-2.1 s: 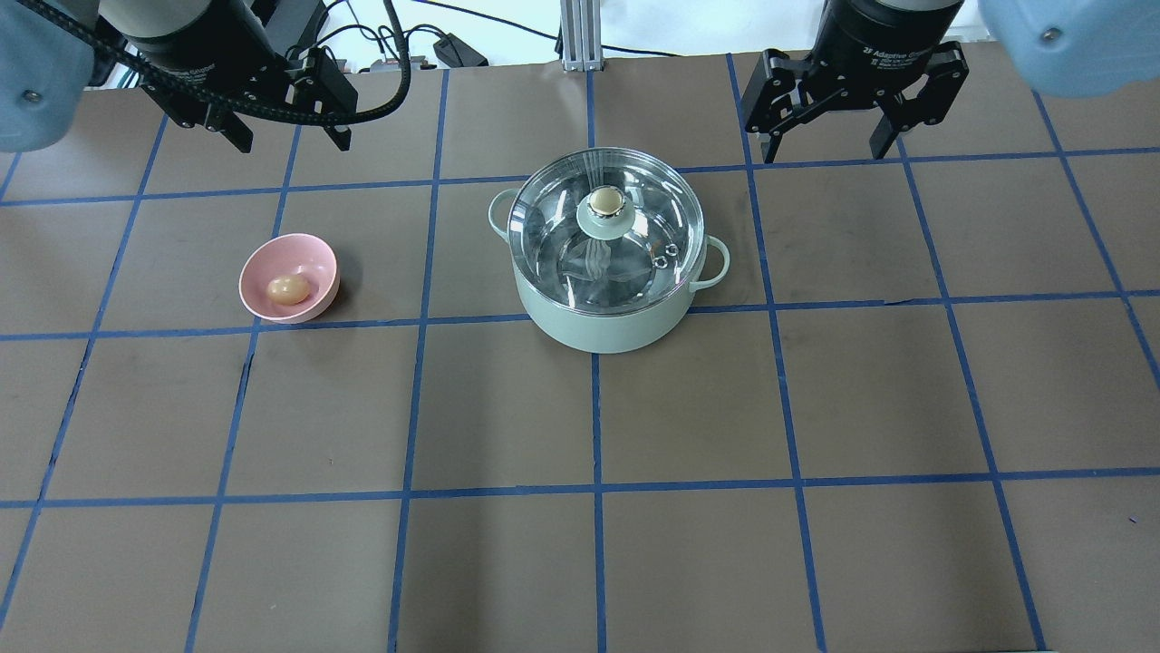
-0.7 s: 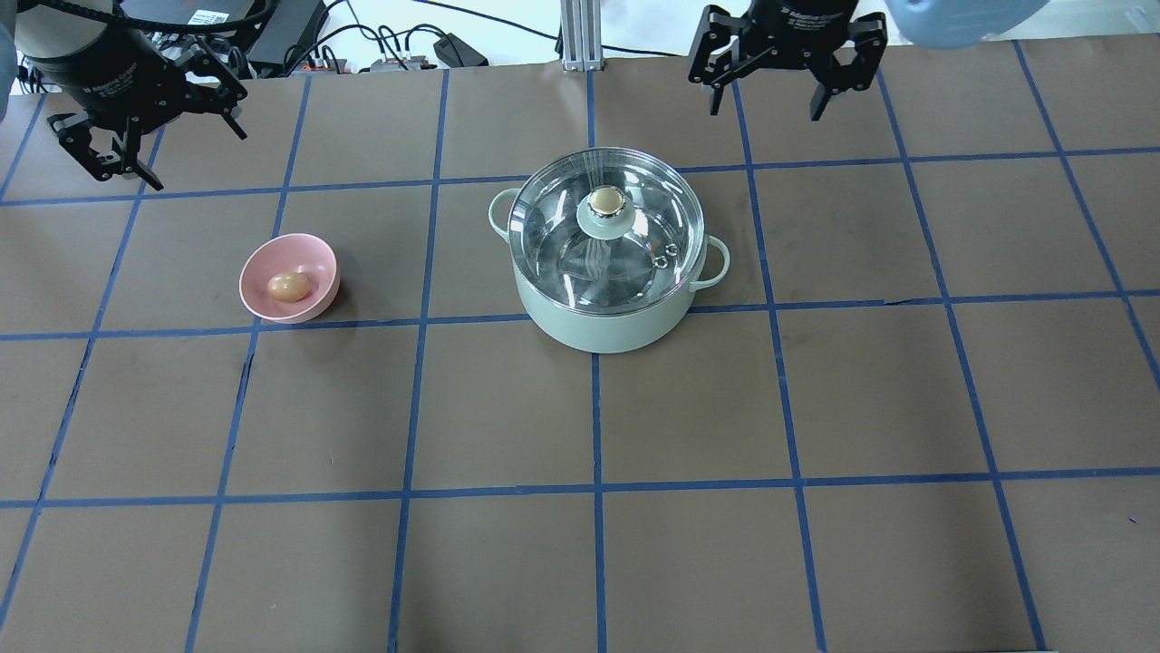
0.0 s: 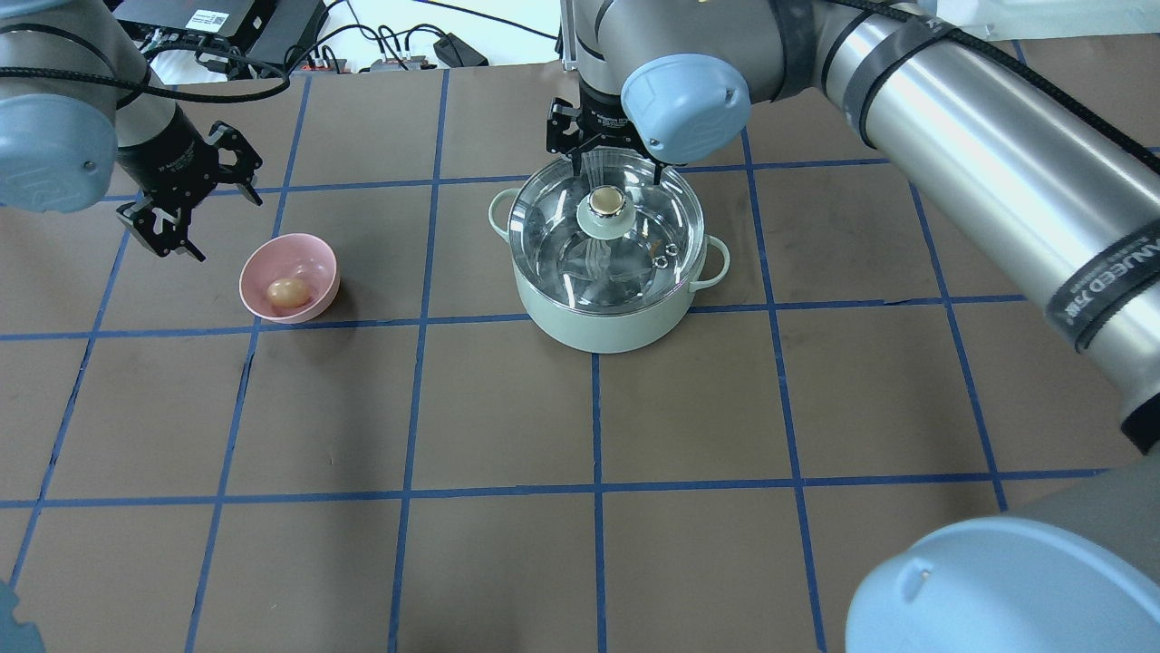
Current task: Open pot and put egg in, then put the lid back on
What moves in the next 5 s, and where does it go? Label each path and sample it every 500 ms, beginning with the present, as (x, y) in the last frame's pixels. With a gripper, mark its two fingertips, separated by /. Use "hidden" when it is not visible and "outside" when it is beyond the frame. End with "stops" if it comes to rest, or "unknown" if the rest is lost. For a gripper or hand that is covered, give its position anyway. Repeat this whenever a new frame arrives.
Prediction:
glass pot lid: (605, 230) (605, 230) (605, 230) (626, 215) (665, 186) (771, 179) (868, 183) (880, 192) stops
brown egg: (288, 292) (288, 288) (288, 293) (288, 292) (288, 292) (288, 292) (288, 292) (290, 291) (292, 288) (293, 271) (296, 242)
robot's left gripper: (202, 255)/(254, 204) (236, 275)/(272, 240) (251, 296)/(286, 263) (260, 303)/(293, 271) (265, 303)/(297, 271) (270, 303)/(301, 270) (274, 304)/(304, 272) (279, 311)/(309, 279) (285, 315)/(313, 286) (289, 311)/(308, 290) (273, 290)/(293, 268)
robot's right gripper: (584, 168)/(657, 177) (574, 185)/(643, 193) (590, 200)/(628, 203) (591, 191)/(629, 195) (635, 151)/(678, 154) (788, 114)/(838, 115) (856, 139)/(910, 137) (867, 146)/(922, 144) stops

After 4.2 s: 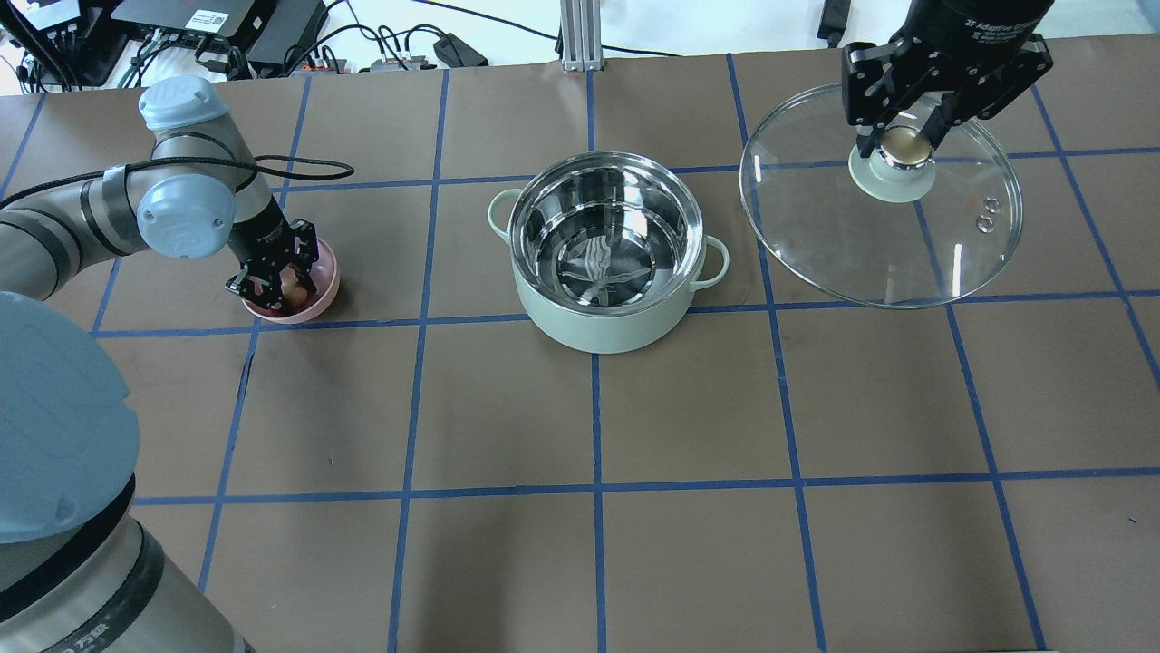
brown egg: (292, 287) (294, 258) (297, 230) (331, 202) (458, 206) (554, 226) hidden hidden hidden hidden (613, 259)
robot's left gripper: (290, 312)/(310, 291) (285, 306)/(305, 285) (262, 269)/(281, 245) (323, 229)/(341, 201) (454, 228)/(472, 197) (549, 242)/(568, 210) (585, 255)/(602, 225) (600, 265)/(617, 237) (603, 276)/(619, 250) (603, 280)/(619, 253) (598, 269)/(624, 224)

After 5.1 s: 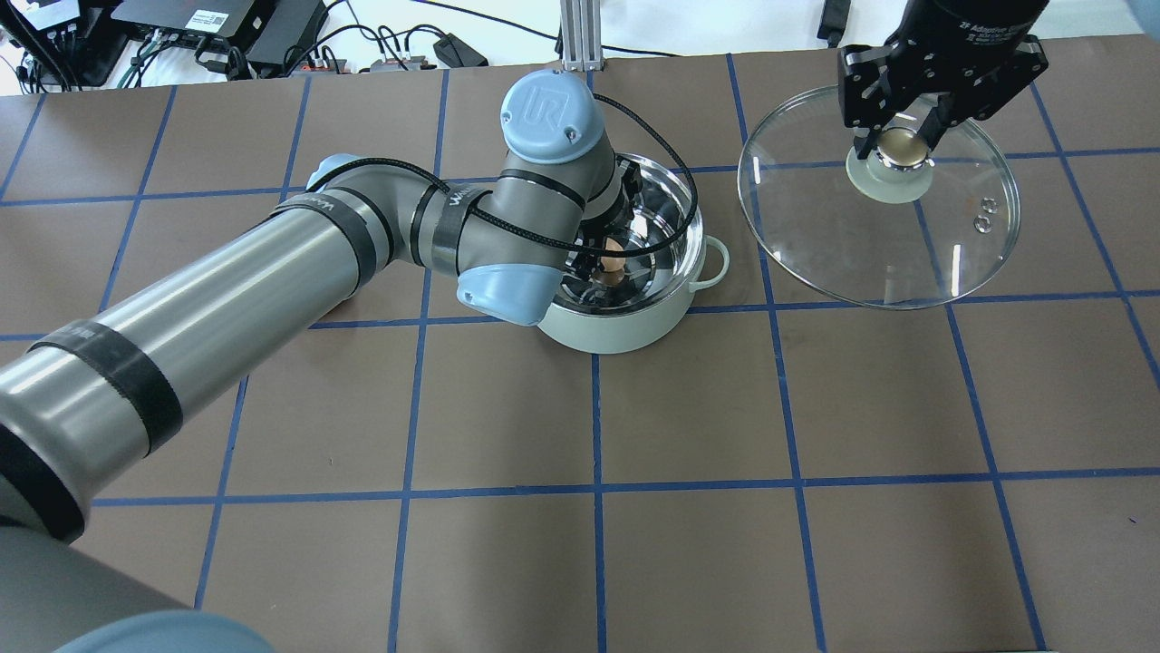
glass pot lid: (879, 198) (792, 194) (706, 190) (630, 207) (611, 224) (609, 230) stops
robot's left gripper: (598, 262)/(625, 215) (539, 223)/(584, 162) (348, 173)/(417, 124) (240, 188)/(329, 161) (243, 213)/(334, 192) (267, 224)/(356, 217) (255, 232)/(346, 227) (250, 233)/(342, 229) (243, 231)/(334, 230) (254, 232)/(345, 230) (267, 232)/(356, 230)
robot's right gripper: (864, 150)/(918, 147) (841, 137)/(893, 135) (715, 142)/(761, 141) (608, 169)/(648, 169) (595, 186)/(634, 186) (593, 195)/(631, 195) stops

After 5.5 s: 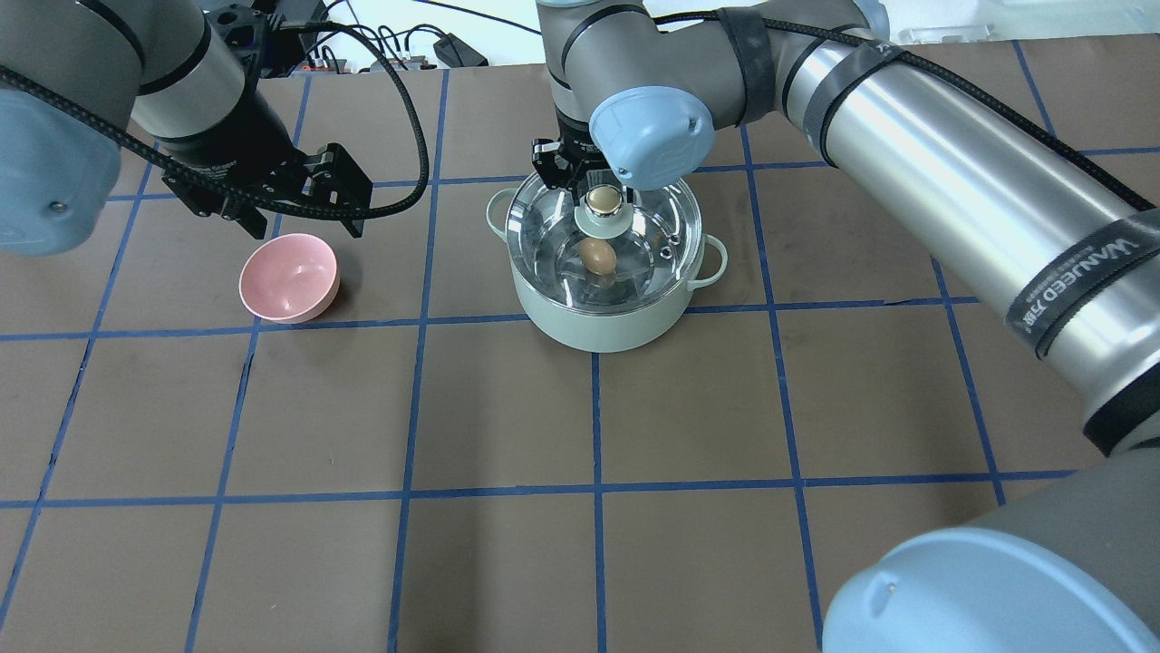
robot's right gripper: (582, 198)/(629, 195) (573, 184)/(647, 180) (638, 139)/(724, 136) (778, 135)/(874, 133) (811, 171)/(911, 166) stops

